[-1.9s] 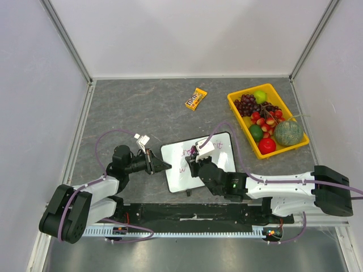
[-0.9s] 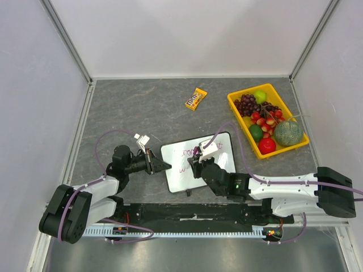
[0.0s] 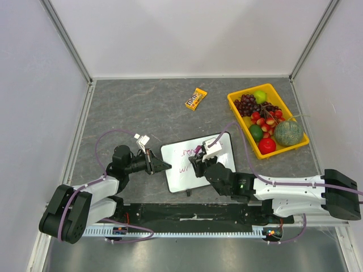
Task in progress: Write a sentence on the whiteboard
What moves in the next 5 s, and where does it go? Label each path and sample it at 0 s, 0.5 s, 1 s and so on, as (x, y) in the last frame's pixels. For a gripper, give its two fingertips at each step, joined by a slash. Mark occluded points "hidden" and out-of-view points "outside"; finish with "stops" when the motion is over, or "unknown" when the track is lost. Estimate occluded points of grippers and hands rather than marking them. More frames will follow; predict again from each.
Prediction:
magenta marker: (193, 156) (193, 154) (194, 154) (195, 155) (196, 156) (197, 155) (196, 155) (197, 156) (198, 155) (199, 153) (200, 151)
robot's right gripper: (192, 156)/(192, 156) (191, 154)/(192, 153) (192, 153)/(193, 153) (193, 156)/(193, 156) (197, 156)/(197, 156) (197, 155)/(197, 155) (195, 154)/(195, 154) (196, 157)/(196, 157) (197, 158)/(198, 158) (198, 152)/(198, 152) (198, 150)/(198, 150)

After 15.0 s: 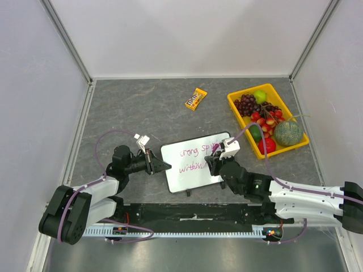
magenta marker: (210, 155) (212, 155) (213, 154) (222, 150) (227, 151) (229, 154) (228, 162) (230, 170) (233, 176) (239, 194) (242, 205)
robot's left gripper: (170, 166)/(170, 166) (170, 166)/(170, 166) (170, 166)/(170, 166) (170, 166)/(170, 166) (170, 166)/(170, 166) (164, 163)/(171, 165) (156, 155)/(165, 158) (147, 143)/(159, 144) (150, 146)/(162, 147) stops
robot's right gripper: (208, 156)/(208, 156) (211, 155)/(211, 155) (210, 155)/(210, 154) (218, 149)/(218, 149) (222, 151)/(223, 151) (224, 153)/(224, 153) (221, 162)/(221, 162) (226, 172)/(227, 172) (230, 178)/(230, 178) (228, 179)/(242, 179) (225, 166)/(244, 167)

